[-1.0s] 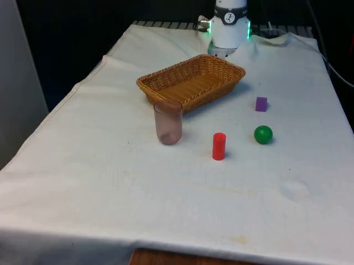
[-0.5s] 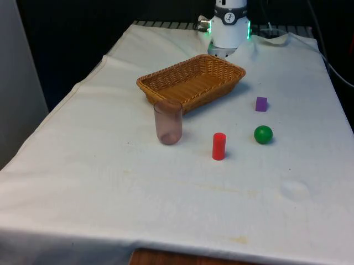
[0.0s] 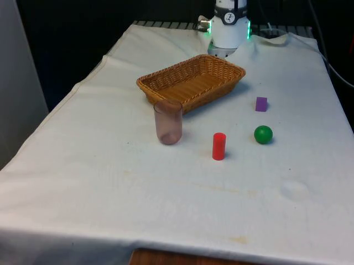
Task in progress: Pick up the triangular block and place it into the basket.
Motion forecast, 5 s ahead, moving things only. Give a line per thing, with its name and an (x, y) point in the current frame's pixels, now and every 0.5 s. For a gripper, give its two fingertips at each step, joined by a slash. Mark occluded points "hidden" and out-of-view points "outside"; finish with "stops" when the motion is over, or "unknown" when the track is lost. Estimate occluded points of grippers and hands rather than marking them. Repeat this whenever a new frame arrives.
purple triangular block: (261, 104) (261, 104) (261, 104) (261, 104) (261, 104) (261, 104) (261, 104) (261, 104) (261, 103) (262, 96) (261, 81)
black two-finger gripper: (236, 10)/(281, 10) (243, 25)/(287, 26) (247, 37)/(286, 38) (257, 52)/(295, 53) (265, 62)/(304, 63) (260, 74)/(297, 75) (253, 88)/(288, 89) (247, 99)/(279, 100) (251, 102)/(271, 103) (255, 96)/(270, 96) (254, 82)/(268, 83)

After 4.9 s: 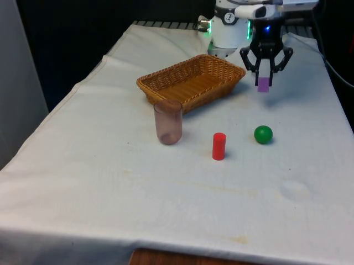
purple triangular block: (263, 84) (251, 69) (236, 61) (217, 62) (200, 66) (190, 71) (182, 75) (182, 79) (185, 83) (189, 86) (189, 86)
black two-finger gripper: (256, 85)/(270, 86) (244, 70)/(259, 71) (229, 62)/(243, 63) (211, 63)/(224, 65) (194, 67)/(208, 68) (185, 71)/(198, 72) (176, 75)/(190, 76) (172, 78)/(189, 81) (168, 78)/(192, 82) (169, 72)/(199, 76) (173, 67)/(205, 70)

